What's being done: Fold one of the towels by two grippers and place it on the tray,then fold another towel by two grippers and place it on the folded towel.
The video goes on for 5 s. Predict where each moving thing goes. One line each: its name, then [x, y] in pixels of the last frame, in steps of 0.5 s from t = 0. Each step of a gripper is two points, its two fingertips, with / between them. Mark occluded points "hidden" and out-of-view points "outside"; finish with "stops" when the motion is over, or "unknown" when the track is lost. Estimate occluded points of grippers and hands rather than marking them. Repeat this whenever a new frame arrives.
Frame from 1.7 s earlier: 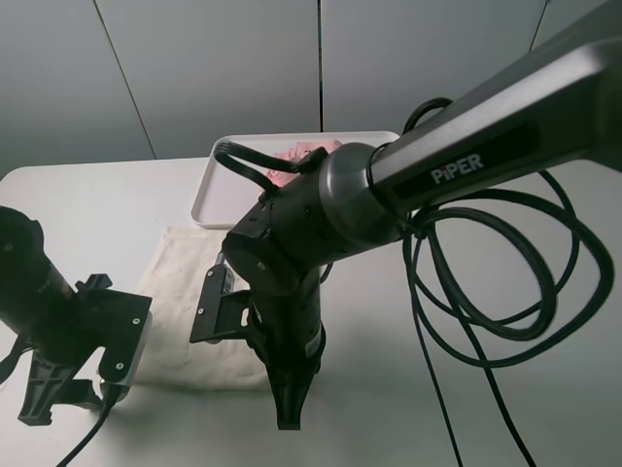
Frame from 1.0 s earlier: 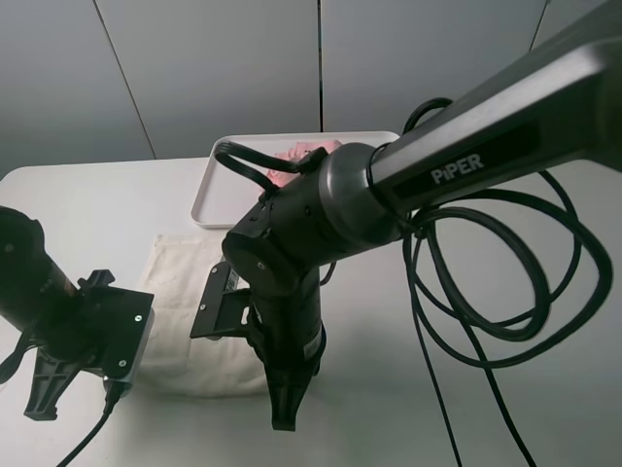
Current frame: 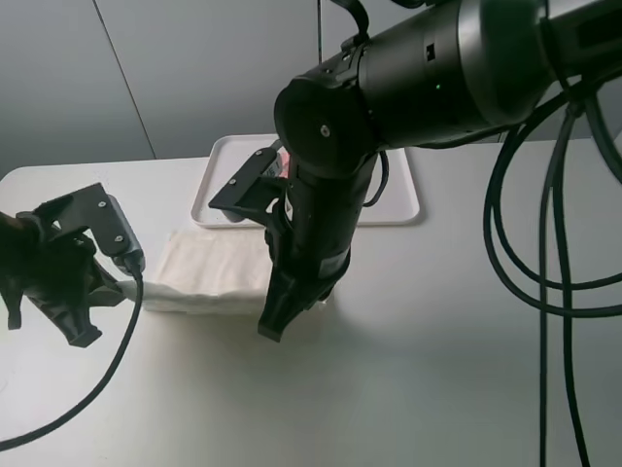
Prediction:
cream towel: [233, 272] [237, 258] [244, 237] [243, 244] [242, 244] [246, 261] stops
left gripper: [122, 297]/[125, 290] [142, 265]/[146, 258] [166, 232]/[171, 226] [173, 231]/[178, 224] [173, 231]/[178, 224] [189, 231]/[195, 223] [165, 247]/[187, 241] [142, 262]/[180, 260] [119, 277]/[172, 278] stops
right gripper: [306, 306]/[311, 301] [308, 261]/[313, 256] [311, 216]/[316, 211] [309, 232]/[314, 227] [308, 234]/[313, 231] [300, 263]/[336, 233] [302, 265]/[345, 233] [303, 268]/[354, 233] [304, 270]/[363, 233] [303, 278]/[362, 245] [302, 285]/[361, 256]

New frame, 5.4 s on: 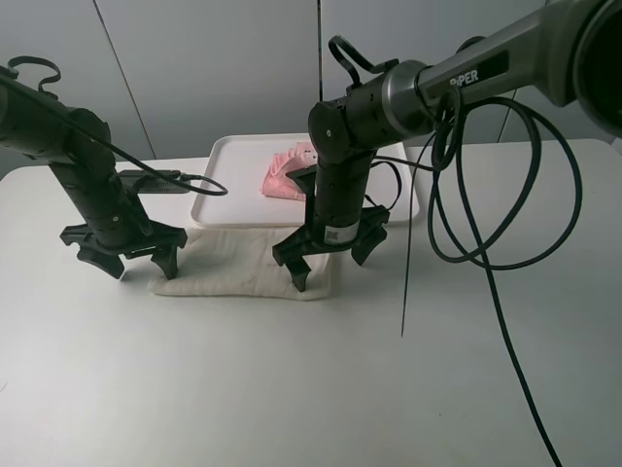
cream towel: [246, 261] [246, 261] [246, 261] [244, 261] [232, 261] [221, 261] [210, 262] [205, 261] [199, 260] stops
left gripper: [119, 277]/[172, 278] [119, 277]/[172, 278] [119, 277]/[172, 278] [120, 277]/[172, 278] [120, 277]/[172, 279] [120, 277]/[173, 279] [120, 274]/[172, 276] [115, 255]/[167, 257] [109, 235]/[161, 238] [105, 219]/[156, 222] [104, 229]/[155, 233]
right gripper: [301, 291]/[360, 265] [304, 287]/[343, 269] [307, 283]/[327, 273] [302, 278]/[307, 275] [268, 269]/[273, 267] [233, 261]/[239, 259] [204, 254]/[210, 253] stops

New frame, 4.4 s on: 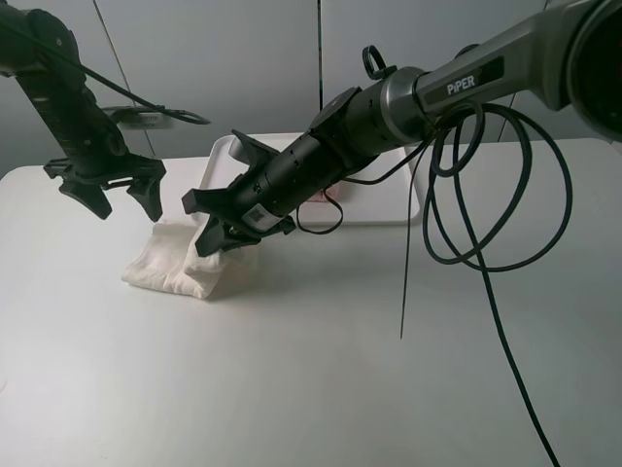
cream towel: [194, 259] [194, 259] [194, 259] [194, 259] [192, 259] [184, 257] [177, 256] [174, 256] [171, 256] stops
left gripper: [105, 218]/[156, 221] [104, 228]/[155, 231] [104, 238]/[154, 242] [103, 249]/[153, 253] [105, 252]/[154, 256] [105, 252]/[154, 256] [105, 252]/[154, 256] [105, 252]/[154, 256] [99, 230]/[148, 233] [92, 208]/[143, 208] [67, 198]/[118, 199]
right gripper: [199, 255]/[205, 253] [200, 255]/[205, 253] [200, 255]/[206, 253] [200, 255]/[206, 253] [195, 251]/[201, 250] [178, 248]/[184, 247] [163, 246]/[169, 245] [158, 251]/[163, 250] [134, 247]/[160, 253] [109, 243]/[156, 255] [111, 236]/[168, 252]

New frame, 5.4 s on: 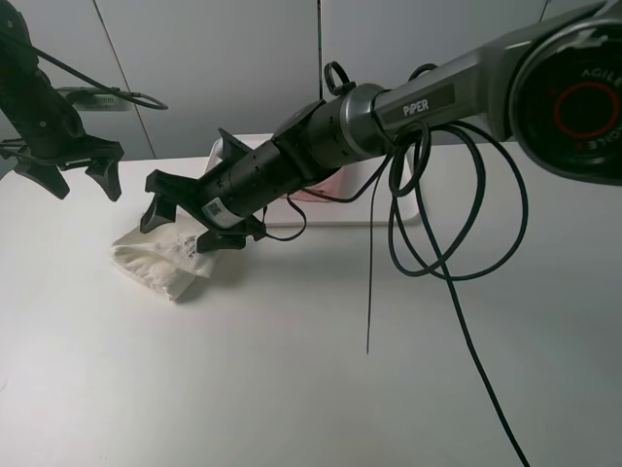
left gripper: [63, 198]/[116, 200] [63, 197]/[116, 199] [64, 197]/[116, 199] [65, 197]/[116, 199] [66, 197]/[117, 199] [69, 197]/[120, 199] [72, 197]/[122, 198] [74, 198]/[124, 198] [76, 198]/[126, 198] stops
right gripper: [142, 232]/[197, 251] [166, 266]/[226, 272] [174, 269]/[231, 271] [182, 273]/[235, 270] [183, 268]/[234, 262] [162, 237]/[213, 237] [142, 205]/[192, 211] [145, 231]/[193, 239] [173, 252]/[221, 267] [179, 245]/[225, 263] [180, 246]/[220, 262]

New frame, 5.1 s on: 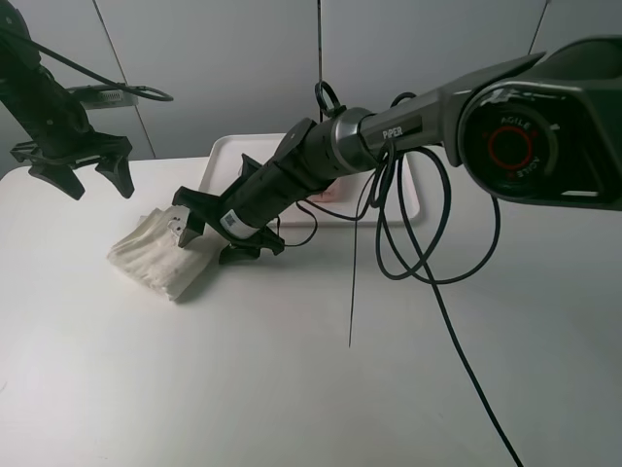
cream towel: [167, 251] [165, 251] [175, 225] [215, 151] [251, 110] [274, 115] [291, 150] [298, 153] stops
left gripper: [79, 199]/[128, 197] [79, 199]/[128, 198] [80, 199]/[129, 197] [86, 198]/[133, 193] [90, 197]/[136, 192] [90, 197]/[136, 192] [90, 197]/[136, 192] [90, 197]/[136, 192] [45, 206]/[99, 203] outside outside
right gripper: [180, 246]/[219, 263] [186, 250]/[206, 259] [199, 220]/[207, 222] [229, 145]/[236, 147] [266, 107]/[273, 110] [292, 112]/[299, 116] [310, 149]/[317, 153] [304, 136]/[356, 142] [371, 125]/[435, 114] [488, 188]/[562, 191] outside

